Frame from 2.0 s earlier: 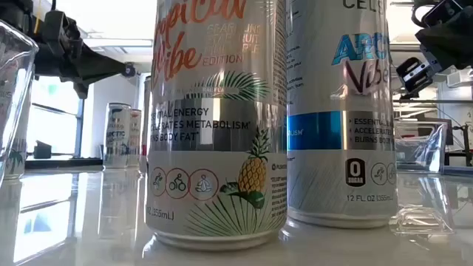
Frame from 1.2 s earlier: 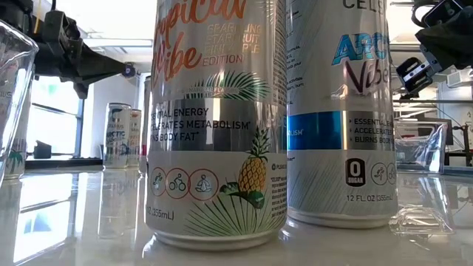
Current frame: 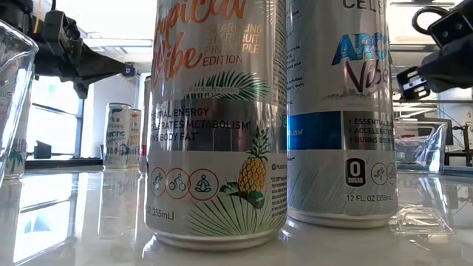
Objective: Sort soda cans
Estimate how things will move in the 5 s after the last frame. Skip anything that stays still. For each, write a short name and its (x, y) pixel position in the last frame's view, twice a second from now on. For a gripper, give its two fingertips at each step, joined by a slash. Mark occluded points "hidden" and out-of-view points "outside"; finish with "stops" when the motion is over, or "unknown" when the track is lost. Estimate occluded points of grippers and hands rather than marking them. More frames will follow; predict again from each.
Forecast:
robot's left gripper: (126, 68)/(126, 68) (126, 68)/(126, 68) (127, 68)/(126, 67) (127, 67)/(127, 66) (127, 58)/(127, 58) stops
robot's right gripper: (413, 86)/(413, 86) (369, 66)/(369, 66) (373, 4)/(373, 5) (340, 24)/(337, 37) (332, 73)/(317, 83) (328, 92)/(311, 104) (335, 70)/(318, 83) (339, 88)/(315, 100) (336, 107)/(316, 115) (344, 62)/(339, 68) (363, 67)/(372, 69)

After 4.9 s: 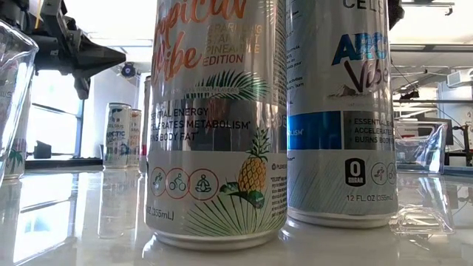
silver can with pink band: hidden (392, 115) (392, 127) (391, 134) (389, 134) stops
robot's right gripper: (359, 58)/(367, 61) (372, 106)/(381, 109) (374, 121)/(382, 125) (368, 121)/(378, 126) (367, 110)/(378, 115) (335, 63)/(344, 70) (270, 9)/(267, 31) (218, 44)/(222, 63) (184, 71)/(193, 87) (183, 75)/(193, 93) (181, 95)/(188, 106)

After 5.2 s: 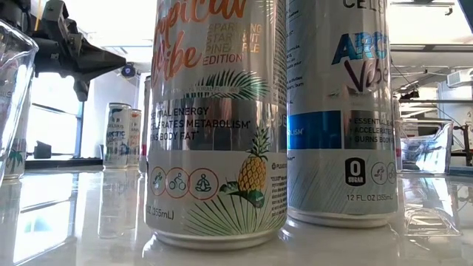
silver can with pink band: hidden hidden hidden hidden (414, 109) (414, 118) (417, 127) (419, 130) (420, 131) (420, 132) (417, 134)
robot's right gripper: (180, 94)/(188, 104) (182, 88)/(187, 97) (280, 37)/(287, 40) (365, 51)/(379, 47) (385, 87)/(401, 85) (390, 112)/(408, 112) (391, 113)/(411, 114) (394, 117)/(415, 119) (391, 108)/(412, 111) (399, 113)/(420, 116) (397, 109)/(417, 112)

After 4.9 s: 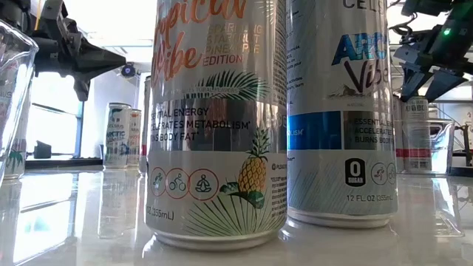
robot's right gripper: (398, 112)/(418, 114) (365, 62)/(381, 73) (262, 40)/(263, 59) (191, 52)/(193, 66) (149, 67)/(155, 81) (147, 84)/(153, 95) (147, 79)/(152, 90) (144, 70)/(150, 82) (149, 77)/(156, 90) (149, 85)/(155, 93) (156, 89)/(161, 95)

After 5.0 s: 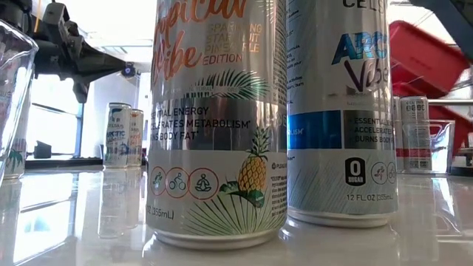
robot's left gripper: (127, 65)/(127, 65) (126, 64)/(126, 63) (126, 65)/(126, 65) (126, 65)/(126, 65) (126, 65)/(126, 65) (126, 65)/(126, 65) (126, 65)/(126, 65) (126, 65)/(126, 65) (119, 1)/outside (132, 23)/(129, 17) (43, 38)/(34, 21)
robot's right gripper: (156, 89)/(161, 95) (263, 57)/(271, 60) (325, 63)/(336, 66) (363, 84)/(378, 82) (371, 116)/(387, 114) (368, 124)/(388, 122) (369, 113)/(391, 111) (319, 65)/(331, 73) (296, 31)/(300, 49) (297, 32)/(300, 49) (291, 45)/(295, 58)

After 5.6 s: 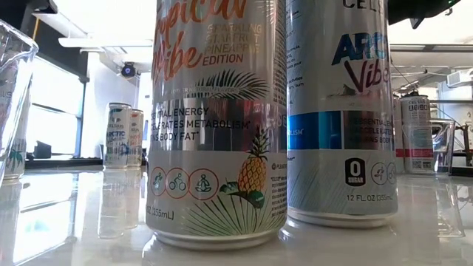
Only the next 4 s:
robot's left gripper: (17, 36)/outside (34, 41)/(6, 27) (33, 45)/(5, 24) (25, 64)/outside (26, 72)/outside (40, 75)/(21, 66) (173, 83)/(169, 77) (230, 114)/(230, 111) (236, 106)/(236, 99)
robot's right gripper: (287, 50)/(291, 62) (287, 49)/(291, 62) (288, 50)/(292, 63) (288, 50)/(291, 63) (288, 51)/(292, 65) (300, 29)/(301, 46) (309, 34)/(312, 53) (317, 55)/(322, 73) (295, 72)/(300, 86)

